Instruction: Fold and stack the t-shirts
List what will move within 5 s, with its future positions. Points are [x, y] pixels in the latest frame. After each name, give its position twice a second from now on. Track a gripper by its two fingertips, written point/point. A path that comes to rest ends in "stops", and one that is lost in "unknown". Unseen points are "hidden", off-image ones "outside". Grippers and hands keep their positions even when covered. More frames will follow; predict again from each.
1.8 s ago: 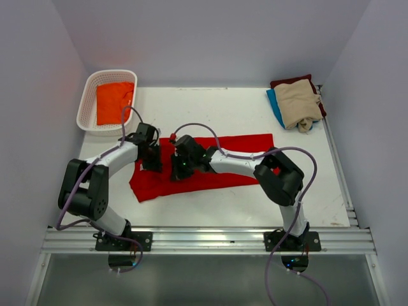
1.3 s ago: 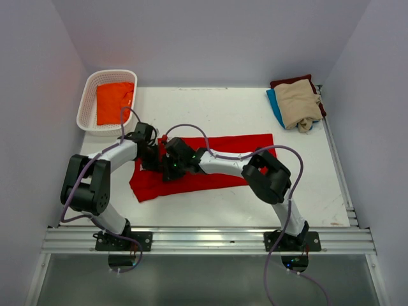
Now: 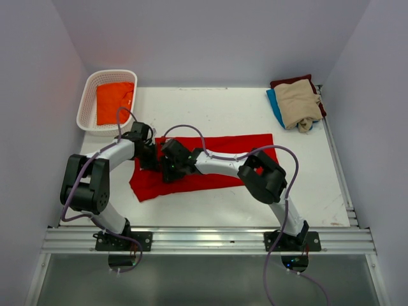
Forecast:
robot's left gripper: [160, 170]/[160, 170] [160, 170]/[160, 170] [160, 171]/[160, 171] [161, 170]/[161, 170] [161, 168]/[161, 168] [153, 159]/[153, 159] [150, 155]/[150, 155] stops
robot's right gripper: [163, 181]/[169, 179] [163, 181]/[169, 179] [163, 180]/[169, 178] [145, 176]/[151, 172] [142, 170]/[149, 166] [148, 171]/[156, 167] [161, 177]/[169, 173] [162, 176]/[169, 173] [166, 178]/[169, 176] [166, 174]/[166, 174] [165, 164]/[166, 164]

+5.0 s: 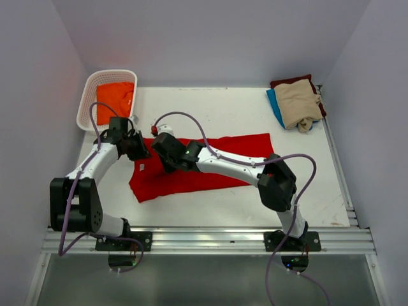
robot's left gripper: [151, 156]/[151, 156] [151, 157]/[151, 157] [147, 155]/[147, 155] [160, 152]/[160, 152] [159, 173]/[159, 173] [158, 175]/[158, 175] [165, 157]/[165, 157] [179, 127]/[179, 127] [192, 121]/[192, 121] [192, 111]/[192, 110] [179, 143]/[188, 142]
robot's right gripper: [167, 165]/[167, 165] [177, 186]/[192, 178] [181, 169]/[201, 160] [242, 148]/[242, 148] [241, 146]/[241, 146] [235, 147]/[235, 147] [230, 166]/[230, 166] [226, 196]/[226, 196] [215, 198]/[215, 198] [209, 188]/[214, 187] [221, 179]/[243, 176]

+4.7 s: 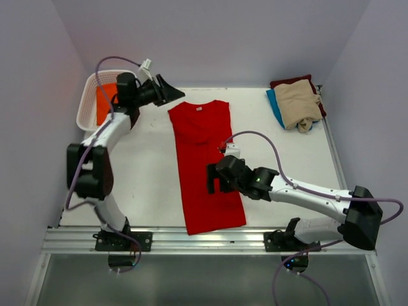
red t-shirt: [207, 166] [207, 166] [207, 166] [207, 166] [207, 166] [207, 166] [205, 169] [203, 163] [201, 155] [200, 151] [200, 148]
robot's left gripper: [180, 97]/[185, 95] [171, 184]/[181, 182] [173, 216]/[181, 213] [185, 227]/[192, 225] [192, 228]/[198, 226] [192, 228]/[196, 227] [193, 234]/[193, 234] [188, 218]/[188, 218] [183, 191]/[183, 191] [178, 177]/[178, 177] [181, 154]/[185, 153]
robot's right gripper: [208, 184]/[229, 180] [238, 181]/[258, 183] [238, 207]/[253, 210] [237, 210]/[247, 213] [239, 216]/[245, 218] [239, 220]/[243, 222] [241, 220]/[241, 220] [234, 207]/[234, 207] [228, 184]/[228, 184] [223, 170]/[223, 170] [222, 151]/[223, 151]

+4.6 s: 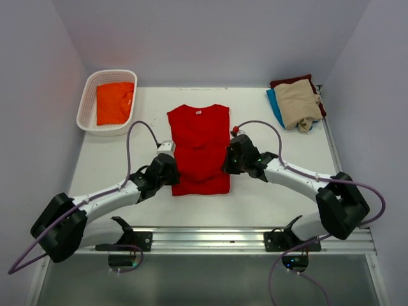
red t-shirt: [200, 150] [201, 147] [201, 145] [201, 145] [201, 145] [202, 151] [204, 161] [204, 160] [205, 156] [205, 147] [205, 147]
robot's left gripper: [179, 174]/[179, 174] [168, 135]/[187, 132] [160, 134]/[177, 129] [162, 181]/[180, 177] [174, 182]/[187, 179] [180, 186]/[180, 186] [177, 195]/[177, 195] [173, 178]/[174, 178] [178, 146]/[178, 146] [170, 120]/[186, 115] [161, 121]/[178, 116]
robot's right gripper: [222, 168]/[222, 168] [214, 132]/[232, 137] [224, 141]/[243, 146] [225, 173]/[242, 178] [225, 180]/[230, 182] [229, 183]/[229, 183] [226, 194]/[227, 194] [232, 172]/[232, 172] [235, 146]/[236, 146] [218, 118]/[238, 121] [225, 125]/[245, 128]

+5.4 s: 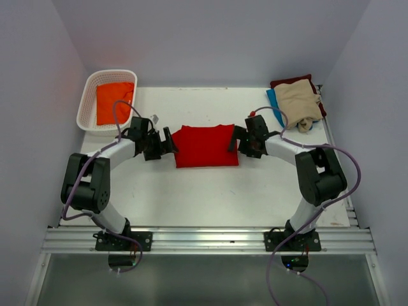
red t-shirt: [205, 147] [204, 147] [199, 148] [192, 152] [196, 154] [224, 126] [254, 94] [284, 72] [291, 99] [294, 101] [300, 80]
robot's left gripper: [161, 157]/[178, 151] [169, 154]/[184, 148] [173, 152]/[187, 146] [175, 152]/[188, 146] [173, 156]/[186, 149] [169, 155]/[183, 148] [167, 161]/[181, 154] [167, 164]/[181, 158] [170, 170]/[183, 164] stops
robot's right gripper: [229, 149]/[247, 154] [222, 141]/[237, 147] [206, 146]/[219, 150] [204, 153]/[205, 154] [210, 155]/[210, 155] [227, 114]/[227, 114] [260, 85]/[260, 86] [299, 58]/[299, 59] [289, 107]/[289, 108] [302, 102]/[302, 103] [309, 61]/[309, 62]

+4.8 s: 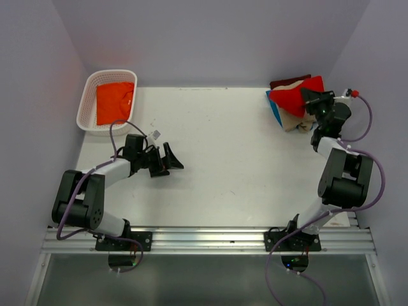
red t-shirt: [298, 96] [304, 56] [284, 94] [302, 65] [304, 71] [295, 95] [296, 96] stops
robot's left gripper: [169, 173]/[183, 167] [170, 171]/[183, 165] [172, 171]/[185, 165] [172, 171]/[184, 165] [171, 171]/[184, 165] [171, 171]/[184, 165] [171, 166]/[184, 161] [171, 160]/[184, 156] [171, 159]/[183, 155] [150, 110]/[166, 105] [119, 109]/[135, 98]
robot's right gripper: [302, 89]/[302, 90] [317, 33]/[317, 33] [285, 111]/[285, 112] [304, 55]/[304, 56] [302, 76]/[302, 77] [302, 91]/[304, 99] [311, 77]/[316, 94] [296, 94]/[296, 94] [287, 114]/[287, 114] [277, 94]/[274, 102] [231, 130]/[245, 130]

